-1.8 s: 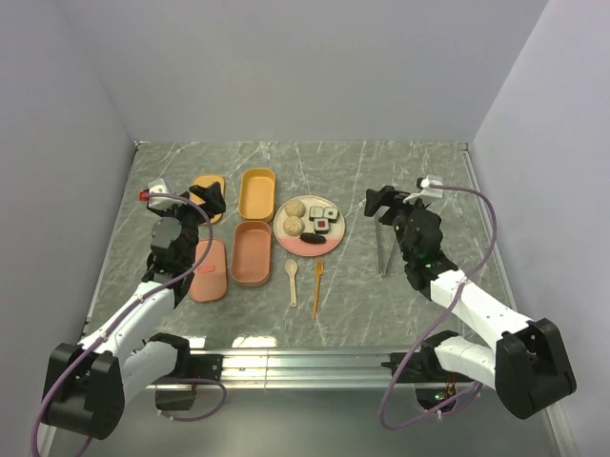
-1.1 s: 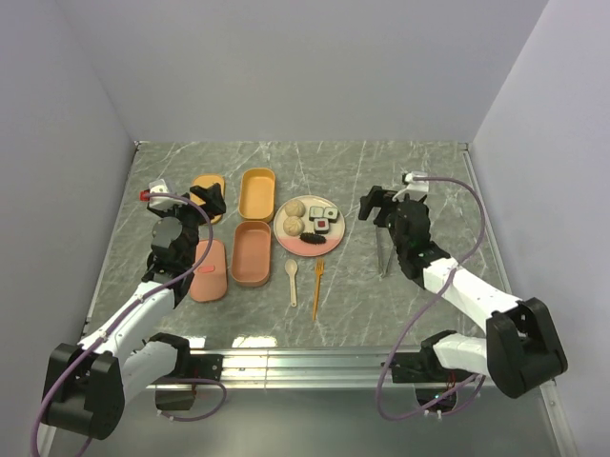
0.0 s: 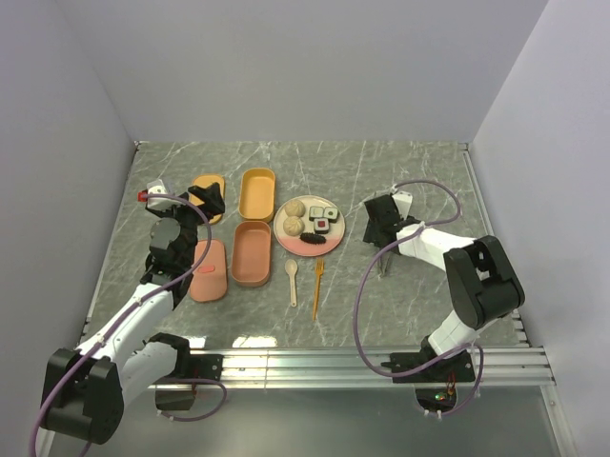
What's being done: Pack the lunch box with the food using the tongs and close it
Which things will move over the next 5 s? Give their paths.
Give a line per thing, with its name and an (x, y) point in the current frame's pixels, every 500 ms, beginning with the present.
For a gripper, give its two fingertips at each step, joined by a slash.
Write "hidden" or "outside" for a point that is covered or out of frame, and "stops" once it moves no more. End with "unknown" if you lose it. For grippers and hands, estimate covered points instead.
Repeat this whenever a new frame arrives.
metal tongs: (386, 239) (380, 238) (374, 236) (369, 234) (368, 231) (368, 225) (360, 219) (336, 218) (316, 224) (310, 235) (312, 241)
robot's right gripper: (375, 237)/(395, 243) (373, 238)/(391, 243) (366, 240)/(389, 244) (356, 240)/(379, 244) (356, 238)/(374, 242) (363, 238)/(374, 240) (356, 235)/(368, 236) (339, 224)/(352, 223) (313, 241)/(326, 237) (312, 248)/(325, 244) (315, 258)/(326, 254)

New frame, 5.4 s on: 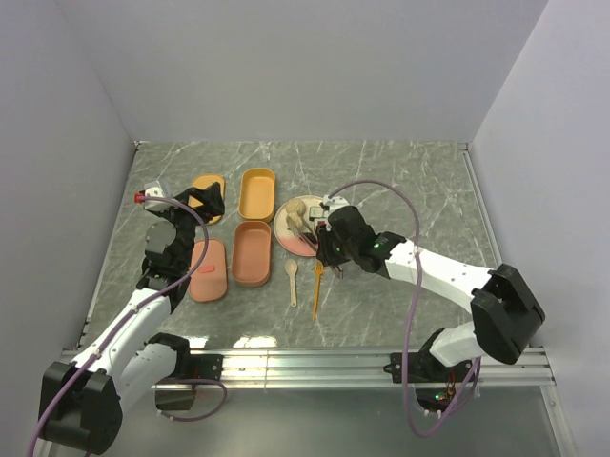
metal tongs: (314, 244) (293, 212) (284, 202) (282, 200) (280, 200) (281, 200) (291, 202) (307, 209) (309, 216) (310, 223) (312, 229)
beige round bun: (295, 222) (271, 190) (262, 182) (262, 181) (259, 187) (257, 192) stops
robot's right gripper: (318, 256)/(325, 253) (299, 228)/(306, 225) (288, 214)/(295, 212) (286, 208)/(292, 206) (286, 213)/(293, 210) (281, 210)/(293, 205) (299, 207)/(312, 202) (312, 229)/(326, 225) (313, 238)/(326, 235) (312, 241)/(325, 238) (316, 248)/(324, 245)

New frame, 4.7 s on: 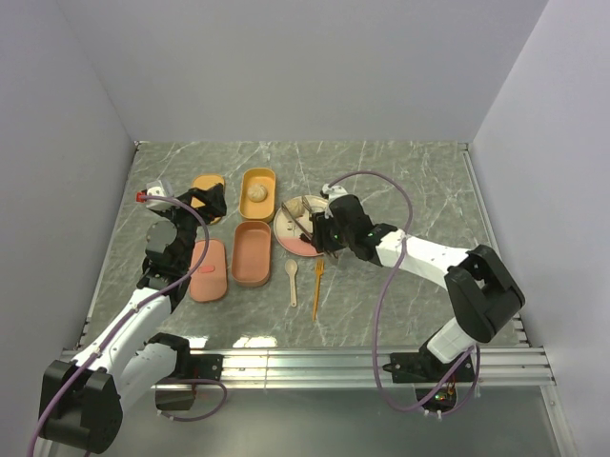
metal tongs: (311, 225) (309, 228) (292, 215) (283, 221) (282, 221) (281, 220) (294, 211) (322, 240) (340, 258) (341, 265) (338, 268)
beige round bun: (295, 208) (291, 204) (268, 192) (260, 203) (259, 208) stops
robot's right gripper: (312, 242)/(325, 239) (315, 243)/(323, 241) (296, 229)/(302, 226) (289, 236)/(295, 233) (288, 236)/(296, 232) (285, 234)/(297, 229) (297, 231)/(309, 225) (329, 263)/(342, 259) (342, 271)/(356, 269) (342, 282)/(355, 281) (337, 286)/(348, 284)

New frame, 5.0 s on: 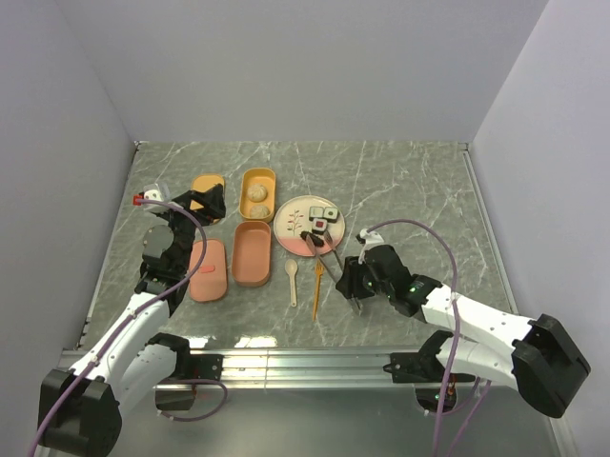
metal tongs: (337, 268) (330, 268) (323, 258) (306, 229) (288, 213) (285, 209) (283, 207) (283, 202) (307, 199) (328, 229) (333, 251)
black sea cucumber: (312, 238) (310, 239) (304, 231) (287, 204) (269, 187) (268, 185) (268, 185) (269, 190) stops
robot's right gripper: (337, 286)/(348, 284) (332, 287)/(341, 285) (329, 276)/(335, 275) (312, 247)/(319, 245) (291, 224)/(298, 222) (286, 215)/(293, 214) (284, 216)/(294, 214) (282, 212)/(294, 209) (307, 213)/(320, 211) (328, 244)/(341, 242) (331, 265)/(344, 265)

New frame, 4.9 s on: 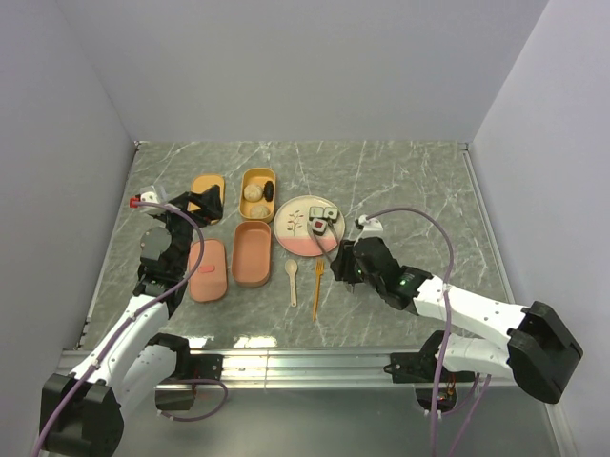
metal tongs: (334, 250) (332, 251) (328, 257) (314, 252) (293, 248) (286, 252) (280, 256) (289, 243) (298, 229) (325, 233) (343, 249)
sushi roll with red centre: (318, 227) (318, 227) (314, 231) (297, 226) (269, 223) (263, 229) (258, 235) stops
robot's right gripper: (332, 265)/(345, 264) (329, 265)/(342, 265) (331, 270)/(340, 270) (320, 265)/(329, 264) (290, 264)/(298, 262) (279, 269)/(287, 266) (284, 268)/(292, 265) (283, 266)/(294, 262) (288, 257)/(300, 252) (322, 246)/(337, 244) (341, 261)/(356, 262)

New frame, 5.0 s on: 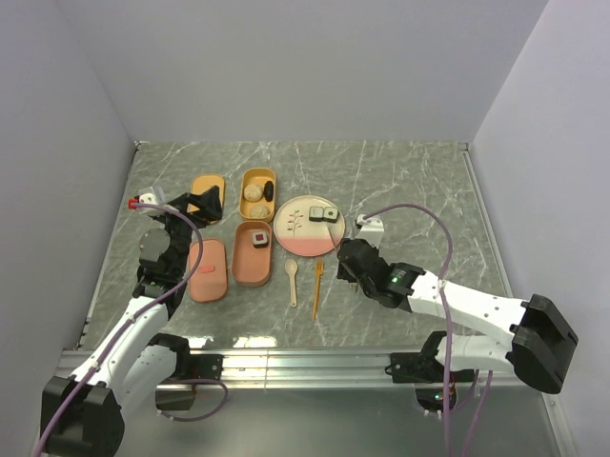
metal tongs: (344, 250) (343, 248) (341, 249) (338, 245) (335, 244) (331, 243) (311, 251) (290, 259) (277, 265) (278, 267) (282, 265)
sushi roll with green centre: (331, 214) (331, 214) (331, 214) (331, 214) (328, 213) (320, 218) (293, 228) (266, 238) (249, 248) (249, 251) (254, 251)
robot's right gripper: (341, 261)/(356, 262) (339, 262)/(354, 262) (337, 263)/(352, 263) (334, 259)/(349, 259) (334, 258)/(343, 258) (332, 252)/(340, 251) (320, 258)/(326, 257) (300, 267)/(305, 265) (284, 279)/(288, 276) (286, 278)/(290, 275) (290, 278)/(299, 273)

